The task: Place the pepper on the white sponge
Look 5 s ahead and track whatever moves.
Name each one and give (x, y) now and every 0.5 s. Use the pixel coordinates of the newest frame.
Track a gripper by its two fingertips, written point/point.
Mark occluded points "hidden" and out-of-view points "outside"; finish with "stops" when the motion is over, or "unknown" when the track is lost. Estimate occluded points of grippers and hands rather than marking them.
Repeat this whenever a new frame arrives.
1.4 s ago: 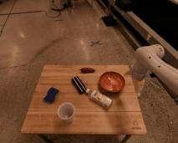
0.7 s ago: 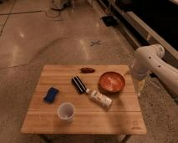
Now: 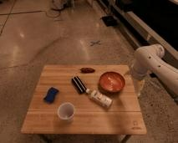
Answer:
robot's right gripper: (135, 90)/(122, 75) (135, 90)/(122, 75) (127, 82)/(115, 68) (113, 74)/(102, 61) (103, 71)/(91, 60) (97, 69)/(87, 59) (92, 70)/(82, 61) (92, 73)/(83, 63) (92, 75)/(83, 65) (92, 76)/(84, 66) (90, 74)/(86, 70)

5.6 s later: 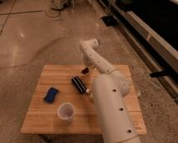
dark red pepper: (87, 70) (83, 73) (79, 78) (78, 79) (68, 82) (58, 84) (51, 87) (49, 91) (48, 93) (49, 95) (49, 95)
robot's right gripper: (86, 69)/(85, 69) (81, 72)/(80, 72) (76, 78)/(75, 78) (76, 78)/(75, 78) (65, 81)/(64, 80) (56, 83)/(55, 82) (49, 87)/(48, 87) (47, 90)/(45, 90) (50, 92)/(38, 92) (55, 93)/(36, 93) (55, 93)/(36, 92)

